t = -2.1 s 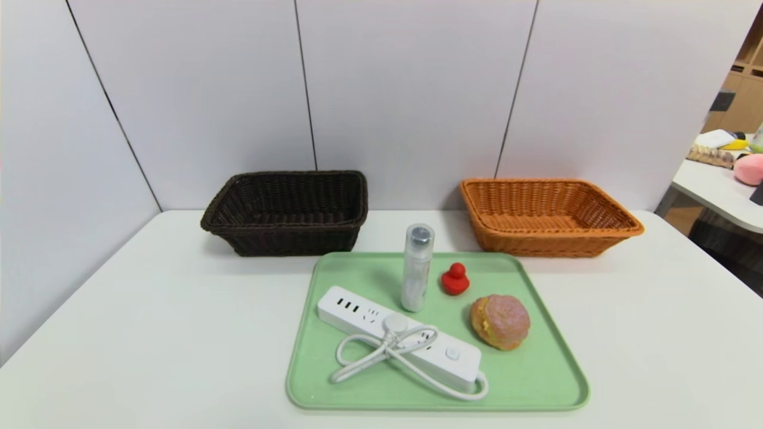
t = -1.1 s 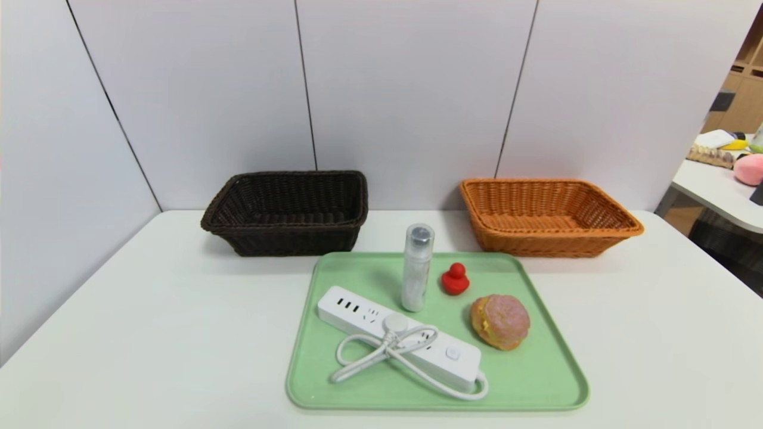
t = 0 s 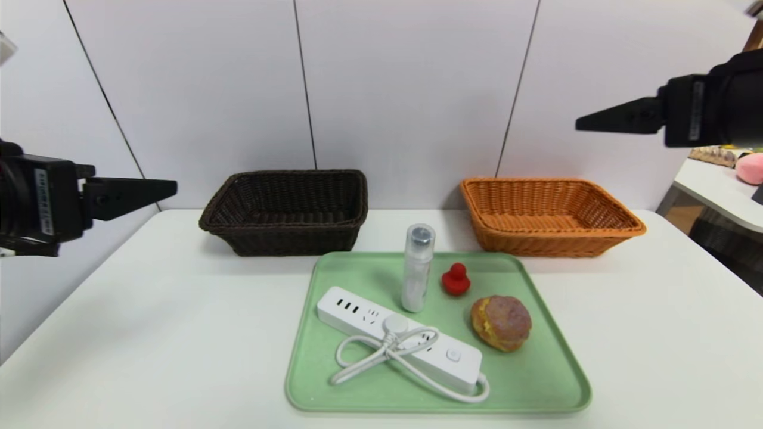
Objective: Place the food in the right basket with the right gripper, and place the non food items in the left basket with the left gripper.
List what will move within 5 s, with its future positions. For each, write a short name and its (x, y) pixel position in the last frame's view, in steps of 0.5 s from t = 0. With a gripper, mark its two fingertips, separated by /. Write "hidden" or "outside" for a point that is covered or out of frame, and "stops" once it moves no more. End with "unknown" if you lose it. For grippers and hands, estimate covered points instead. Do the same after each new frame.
pink-topped cream puff: (501, 322) (501, 322) (501, 322) (501, 322) (501, 322) (501, 322) (504, 323) (501, 306) (526, 243) (576, 150) (563, 164)
robot's left gripper: (94, 174)/(171, 184) (149, 230)/(219, 244) (169, 248)/(238, 264) (173, 255)/(241, 274) (173, 256)/(241, 275) (175, 259)/(243, 278) (178, 262)/(245, 280) (177, 264)/(245, 282) (176, 263)/(244, 281) (177, 263)/(245, 282) (173, 270)/(241, 290)
robot's right gripper: (581, 130)/(645, 125) (549, 226)/(613, 222) (525, 278)/(595, 284) (501, 303)/(569, 308) (485, 316)/(550, 318) (477, 320)/(540, 322) (490, 324)/(526, 324) (488, 310)/(516, 311) (503, 242)/(533, 246) (569, 140)/(596, 153) (539, 166)/(560, 178)

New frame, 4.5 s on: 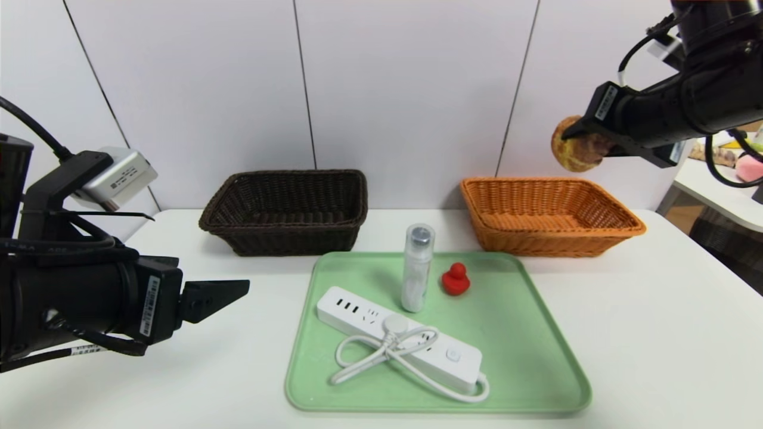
pink-topped cream puff: (579, 144) (562, 165) (544, 187) (557, 202) (575, 217) (582, 223) stops
robot's left gripper: (177, 264)/(245, 283) (172, 271)/(240, 291) (168, 271)/(237, 292) (166, 274)/(234, 295) (163, 276)/(231, 297) (157, 278)/(226, 300) (150, 281)/(219, 304) (148, 283)/(218, 305) (149, 289)/(218, 311) stops
robot's right gripper: (567, 140)/(593, 153) (538, 169)/(559, 181) (529, 181)/(556, 196) (527, 177)/(566, 198) (521, 140)/(567, 167) (502, 207)/(570, 212) (490, 274)/(549, 249) (437, 301)/(485, 268) (419, 298)/(466, 268) (409, 296)/(455, 268) (398, 293)/(443, 266)

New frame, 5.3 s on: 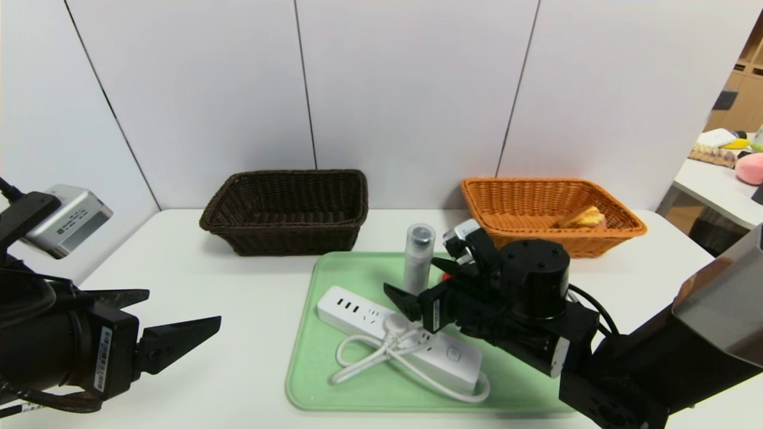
white bottle with clear cap: (416, 268) (416, 268) (416, 268) (411, 258) (403, 236) (394, 174) (363, 121) (353, 137) (345, 164) (337, 189) (319, 204)
robot's left gripper: (148, 296)/(217, 319) (149, 297)/(218, 320) (150, 300)/(218, 324) (151, 305)/(219, 329) (151, 310)/(219, 334) (148, 325)/(216, 351) stops
robot's right gripper: (391, 288)/(435, 263) (386, 287)/(430, 263) (392, 276)/(424, 260) (397, 266)/(411, 259) (389, 242)/(404, 235) (379, 184)/(396, 178) (350, 121)/(368, 118) (338, 141)/(354, 138) (331, 170)/(346, 166) (323, 172)/(347, 166) (313, 160)/(352, 151)

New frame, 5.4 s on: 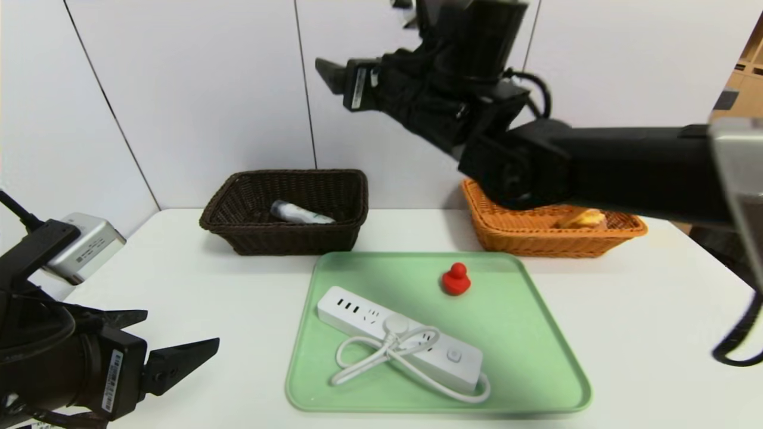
robot's left gripper: (146, 317)/(215, 341) (150, 295)/(219, 319) (149, 295)/(218, 321) (141, 305)/(210, 332) (133, 314)/(202, 343) (126, 319)/(196, 348) (123, 319)/(192, 349) stops
robot's right gripper: (320, 67)/(377, 65) (430, 18)/(503, 23) (542, 177)/(614, 174) (487, 225)/(558, 251) (447, 239)/(511, 266) (433, 257)/(494, 276) (428, 269)/(486, 284) (429, 270)/(484, 285) (431, 271)/(486, 286) (442, 275)/(474, 283) (445, 278)/(468, 284)

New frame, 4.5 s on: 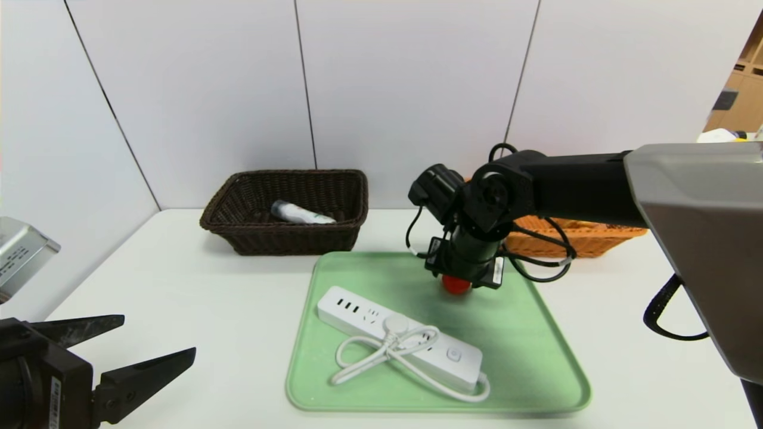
red toy duck: (455, 280) (454, 279) (445, 265) (397, 189) (342, 153) (326, 178) (333, 217) (336, 219) stops
robot's left gripper: (123, 322)/(192, 350) (120, 319)/(189, 347) (118, 321)/(187, 349) (119, 328)/(188, 357) (119, 332)/(188, 361) (121, 338)/(191, 366) (126, 337)/(195, 365) (125, 331)/(195, 358) (120, 303)/(191, 328) (123, 304)/(191, 337) (187, 352)/outside
robot's right gripper: (441, 275)/(475, 284) (445, 278)/(468, 284) (436, 262)/(458, 268) (397, 179)/(419, 187) (338, 140)/(358, 148) (321, 170)/(340, 173) (321, 190)/(346, 193) (313, 172)/(354, 174) (341, 71)/(403, 76) (507, 78)/(581, 78) (686, 129)/outside

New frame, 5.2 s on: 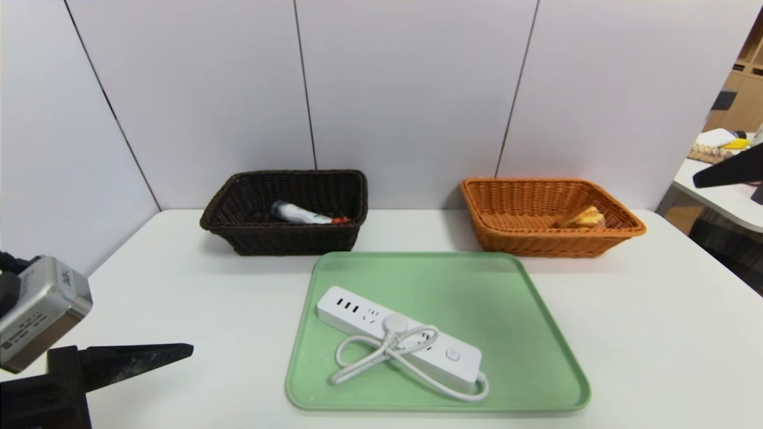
robot's left gripper: (189, 354)/outside (203, 320)/(257, 380) (237, 309)/(295, 368) (259, 352)/outside (306, 356)/outside (326, 352)/(376, 427) (332, 338)/(383, 398) (344, 334)/(394, 388) (344, 329)/(395, 377) (344, 331)/(397, 374) (345, 335)/(398, 378)
robot's right gripper: (702, 178)/outside (665, 265)/(741, 261) (703, 318)/outside (682, 295)/(757, 295) (705, 288)/outside (733, 269)/outside (744, 259)/outside (743, 255)/outside stops

